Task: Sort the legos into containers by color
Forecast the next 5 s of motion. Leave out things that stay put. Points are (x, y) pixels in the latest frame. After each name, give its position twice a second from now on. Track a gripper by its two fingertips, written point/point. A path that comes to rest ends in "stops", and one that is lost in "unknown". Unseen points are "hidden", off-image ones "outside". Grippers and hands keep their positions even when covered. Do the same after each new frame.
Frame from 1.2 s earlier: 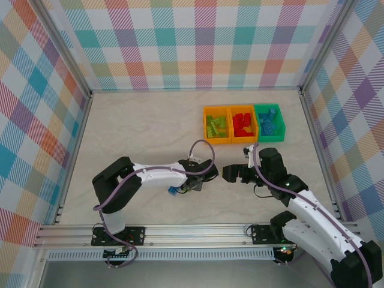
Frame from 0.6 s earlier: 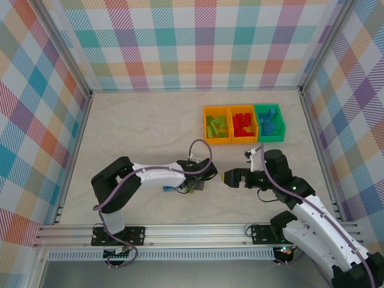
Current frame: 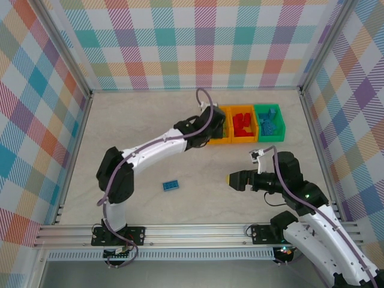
blue lego brick: (170, 185) (170, 185) (170, 185) (170, 186) (170, 186) (176, 182) (186, 176) (227, 132) (258, 125) (266, 124) (266, 123)
robot's left gripper: (211, 125)/(217, 126) (218, 111)/(226, 111) (203, 116)/(213, 116) (148, 153)/(162, 154) (132, 175)/(152, 176) (132, 179)/(153, 179) (151, 182)/(169, 186) (173, 172)/(187, 178) (176, 173)/(191, 180) (156, 164)/(176, 167) (120, 152)/(143, 150)
robot's right gripper: (226, 177)/(239, 175) (228, 178)/(242, 176) (230, 178)/(246, 178) (194, 195)/(206, 180) (175, 199)/(177, 177) (171, 193)/(171, 184) (184, 187)/(185, 181) (224, 135)/(229, 133) (262, 112)/(268, 115) (258, 117)/(273, 125) (263, 145)/(282, 151)

